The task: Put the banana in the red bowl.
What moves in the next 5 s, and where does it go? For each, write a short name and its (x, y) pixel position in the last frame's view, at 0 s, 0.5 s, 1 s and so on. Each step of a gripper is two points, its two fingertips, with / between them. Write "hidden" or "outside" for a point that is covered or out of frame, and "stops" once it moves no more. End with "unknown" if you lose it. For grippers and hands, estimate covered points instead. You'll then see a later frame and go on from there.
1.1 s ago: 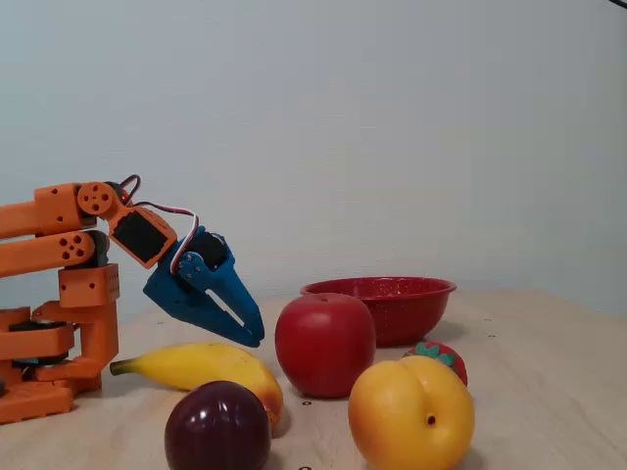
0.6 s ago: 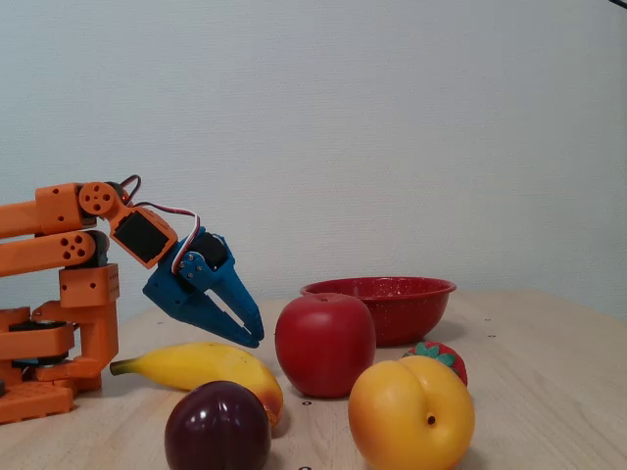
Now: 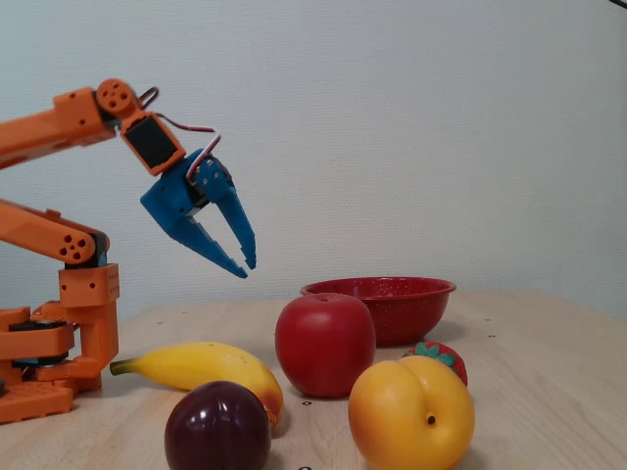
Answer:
yellow banana: (210, 374) (210, 374) (211, 373) (211, 374) (209, 375) (207, 371) (202, 360) (238, 241) (310, 211) (349, 265) (375, 264)
blue gripper: (245, 276)/(253, 267) (204, 319)/(216, 313) (187, 340)/(225, 329) (180, 362)/(239, 345) (190, 384)/(256, 362) (194, 396)/(262, 369) (191, 389)/(253, 356) (241, 264)/(292, 252) (317, 233)/(353, 203) (355, 284)/(385, 254) (380, 283)/(409, 251)

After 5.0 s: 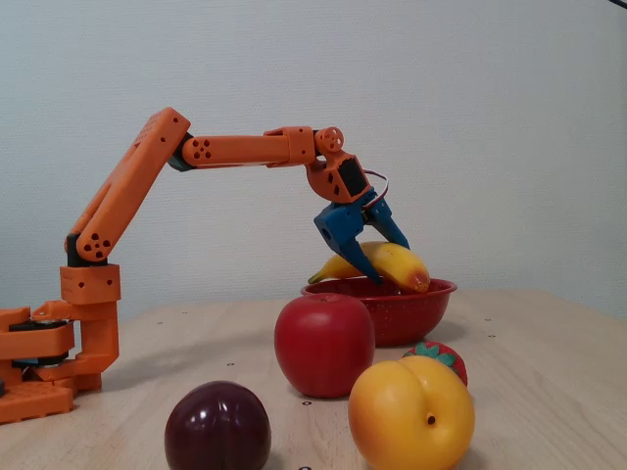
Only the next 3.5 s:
yellow banana: (375, 264) (382, 264) (398, 277) (369, 273) (373, 273) (375, 273) (377, 274) (381, 276)
blue gripper: (380, 283)/(409, 251) (388, 284)/(416, 251) (375, 281)/(425, 247) (366, 172)/(386, 152) (332, 170)/(337, 159) (296, 252)/(301, 242) (260, 334)/(265, 325) (253, 351)/(258, 342)

